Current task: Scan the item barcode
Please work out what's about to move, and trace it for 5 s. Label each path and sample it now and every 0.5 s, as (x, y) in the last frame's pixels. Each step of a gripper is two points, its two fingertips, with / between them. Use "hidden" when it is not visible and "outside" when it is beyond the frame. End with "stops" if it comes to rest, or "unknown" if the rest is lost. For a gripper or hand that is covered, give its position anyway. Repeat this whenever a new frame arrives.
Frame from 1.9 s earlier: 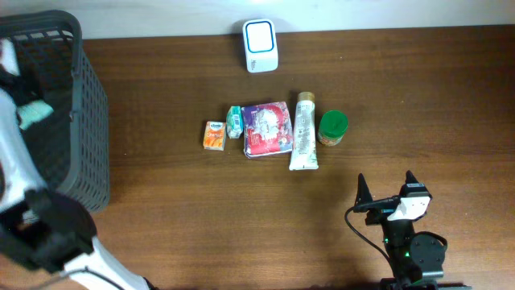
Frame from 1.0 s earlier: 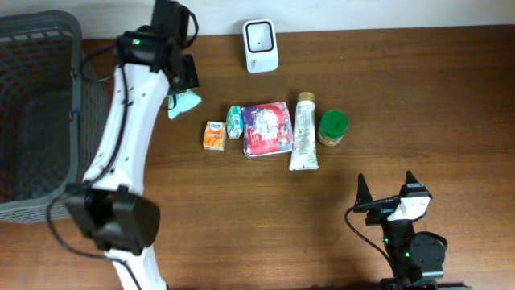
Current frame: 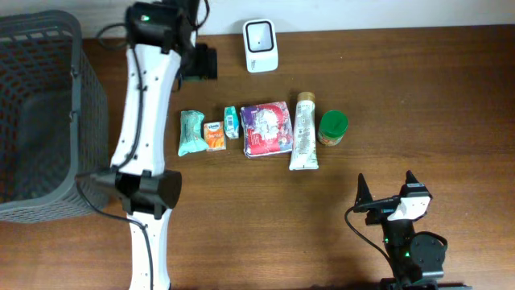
robot's left gripper: (170, 75)/(209, 74) (81, 58)/(135, 44) (44, 64)/(96, 42) stops

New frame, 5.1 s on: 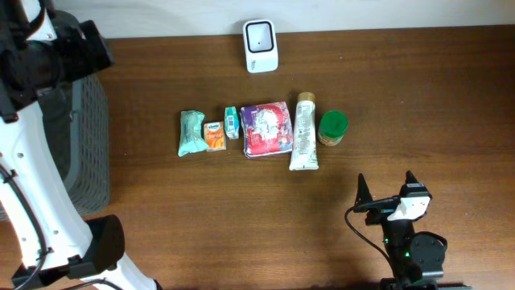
jar with green lid: (332, 128) (332, 128) (332, 128) (332, 128) (332, 128) (332, 128) (332, 128) (332, 128) (332, 128) (335, 132) (339, 140)
robot's left gripper: (57, 68)/(107, 46) (144, 57)/(192, 56) (143, 56)/(192, 56) (141, 56)/(190, 56) (145, 78)/(191, 75) stops
robot's right gripper: (363, 176)/(404, 173) (363, 176)/(404, 173) (363, 176)/(404, 173) (363, 176)/(404, 173) (345, 182)/(384, 167) (372, 192)/(431, 155) (325, 117)/(354, 103) (333, 103)/(363, 124) (320, 107)/(343, 137) (324, 123)/(341, 144) (322, 142)/(356, 144)

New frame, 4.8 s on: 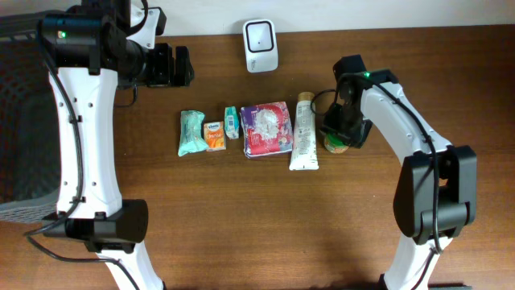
jar with green lid: (338, 137) (341, 146) (341, 146) (341, 146) (341, 148) (341, 146) (342, 144) (342, 138) (334, 111) (301, 47) (269, 15)
robot's right gripper: (327, 134)/(347, 144) (320, 138)/(354, 153) (332, 130)/(355, 157) (333, 136)/(355, 159) (333, 141)/(350, 155) (323, 145)/(356, 159) (330, 149)/(354, 160) (333, 137)/(352, 146) (328, 117)/(347, 126) (307, 33)/(323, 41) (250, 26)/(269, 25)

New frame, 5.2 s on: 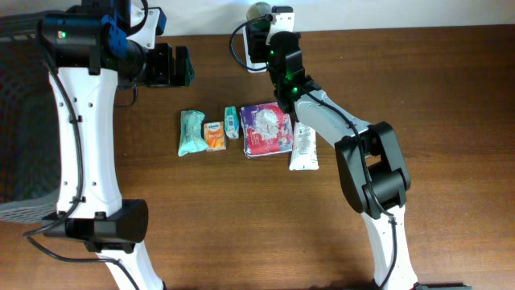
jar with green lid: (260, 16) (262, 19) hidden (513, 153) (513, 155) stops
white tube with gold cap: (304, 132) (304, 132) (304, 132) (304, 132) (304, 132) (306, 133) (310, 134) (319, 136) (331, 139) (340, 141) (340, 141)
robot's right gripper: (251, 25)/(270, 24) (274, 33)/(292, 34) (487, 90)/(493, 109) outside (467, 67)/(481, 100) (309, 111)/(334, 118) (305, 130)/(306, 130) (363, 123)/(364, 123) (309, 135)/(334, 136) (323, 120)/(350, 122) (328, 144)/(352, 144)

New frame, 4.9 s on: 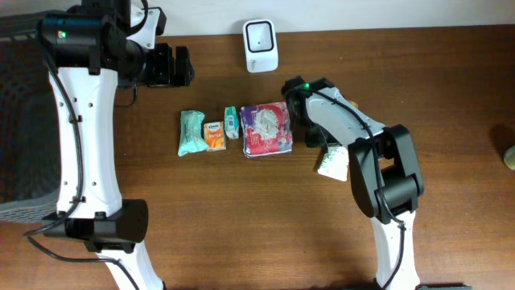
white tube with gold cap: (340, 141) (339, 139) (329, 139) (320, 139) (312, 138) (308, 133) (308, 113) (313, 88) (327, 109) (342, 143) (330, 145)
robot's right gripper: (327, 144)/(353, 143) (335, 142)/(336, 142) (319, 141)/(327, 147) (312, 140)/(336, 147) (294, 138)/(325, 135) (303, 127)/(304, 127) (304, 95)/(304, 96) (310, 67)/(310, 67) (307, 86)/(307, 86) (344, 128)/(345, 128) (298, 119)/(323, 117)

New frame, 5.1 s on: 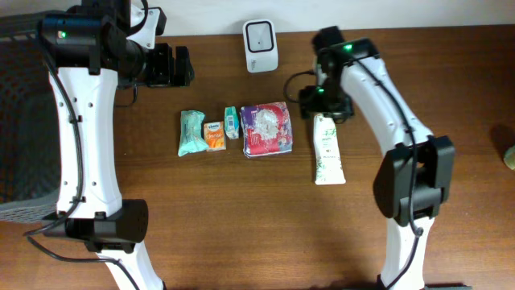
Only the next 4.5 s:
white tube with gold cap: (327, 145) (327, 145) (318, 128) (310, 120) (302, 98) (293, 65) (355, 76) (493, 141) (503, 147) (503, 147)
robot's right gripper: (303, 118)/(330, 118) (309, 147)/(340, 145) (313, 102)/(317, 102) (307, 131)/(325, 133) (293, 74)/(293, 74) (260, 63)/(260, 63) (384, 71)/(384, 71) (493, 142)/(494, 143) (449, 102)/(465, 123) (280, 125)/(308, 125)

